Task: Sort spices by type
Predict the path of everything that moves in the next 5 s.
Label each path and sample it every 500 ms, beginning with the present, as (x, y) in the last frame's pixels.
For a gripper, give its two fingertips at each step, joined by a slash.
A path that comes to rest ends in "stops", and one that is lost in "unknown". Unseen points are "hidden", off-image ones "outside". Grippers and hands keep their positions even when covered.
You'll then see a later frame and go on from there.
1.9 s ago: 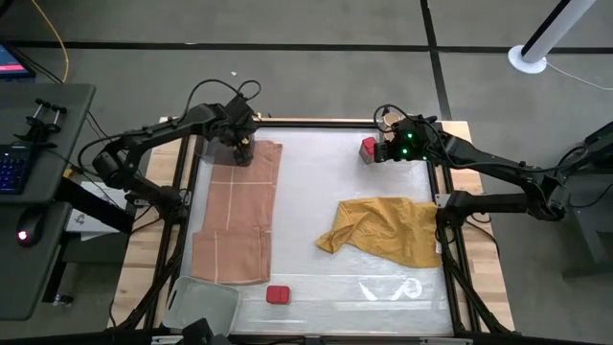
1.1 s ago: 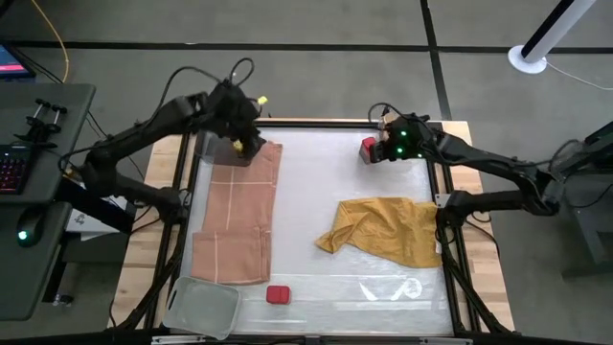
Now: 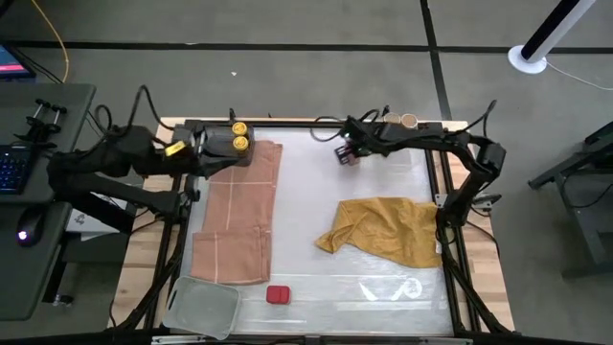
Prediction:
red-lidded spice tin: (352, 156) (320, 200) (306, 237) (297, 260) stops
red-lidded spice tin: (278, 295) (278, 295) (278, 295) (278, 295) (278, 295) (278, 295) hidden hidden hidden (209, 295) (215, 299)
robot's left gripper: (239, 157)/(239, 157) (233, 154)/(233, 154) (250, 154)/(250, 154) (266, 188)/(266, 189) (274, 258)/(268, 271) (286, 278)/(274, 301) (286, 282)/(281, 307) (282, 282)/(278, 306) (280, 285)/(278, 302) (234, 274)/(231, 288) (214, 292)/(208, 305)
robot's right gripper: (357, 150)/(357, 150) (324, 199)/(324, 199) (302, 257)/(302, 257) (308, 243)/(308, 243) (359, 206)/(359, 206) (366, 208)/(366, 208) (373, 207)/(373, 207) stops

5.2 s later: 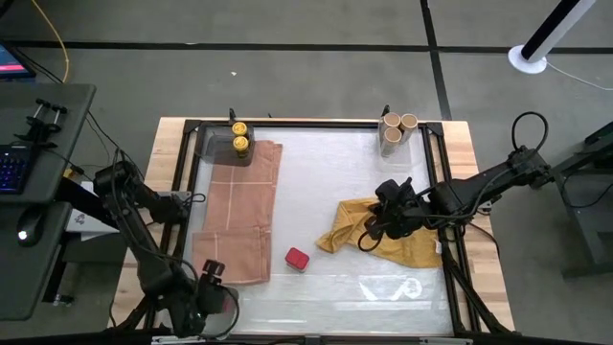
red-lidded spice tin: (219, 301) (230, 295) (239, 287) stops
gray plastic bin: (199, 308) (207, 305) (219, 302) stops
robot's left gripper: (221, 295)/(215, 308) (231, 285)/(229, 298) (238, 281)/(238, 295) (238, 280)/(237, 298) (241, 262)/(239, 281) (301, 248)/(295, 267) (306, 247)/(295, 267) (307, 245)/(296, 266) (304, 250)/(293, 271) (302, 248)/(293, 269) (303, 250)/(297, 266)

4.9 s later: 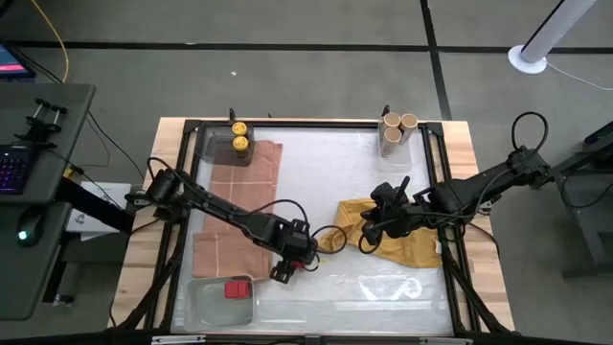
red-lidded spice tin: (298, 260) (265, 266) (224, 293) (227, 313) hidden (232, 310) (234, 311) (238, 308) (245, 306) stops
robot's left gripper: (304, 248)/(297, 267) (286, 245)/(282, 258) (213, 298)/(211, 314) (231, 301)/(232, 317) (245, 301)/(244, 322) (230, 297)/(230, 319) (212, 320)/(212, 321) (227, 311)/(227, 311) (221, 306)/(221, 306) (260, 202)/(260, 202) (241, 192)/(241, 192)

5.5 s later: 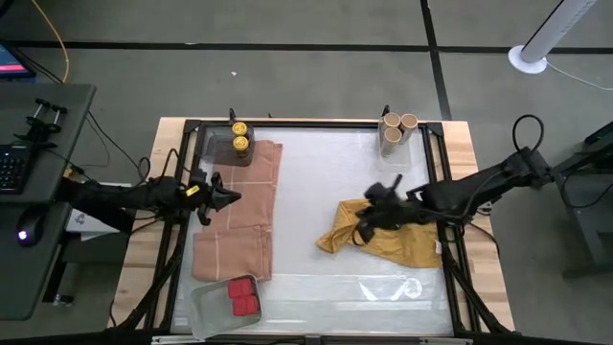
robot's right gripper: (359, 213)/(359, 213) (341, 157)/(341, 157) (376, 180)/(376, 180) (376, 185)/(376, 185) (376, 200)/(376, 200) (385, 189)/(385, 189) stops

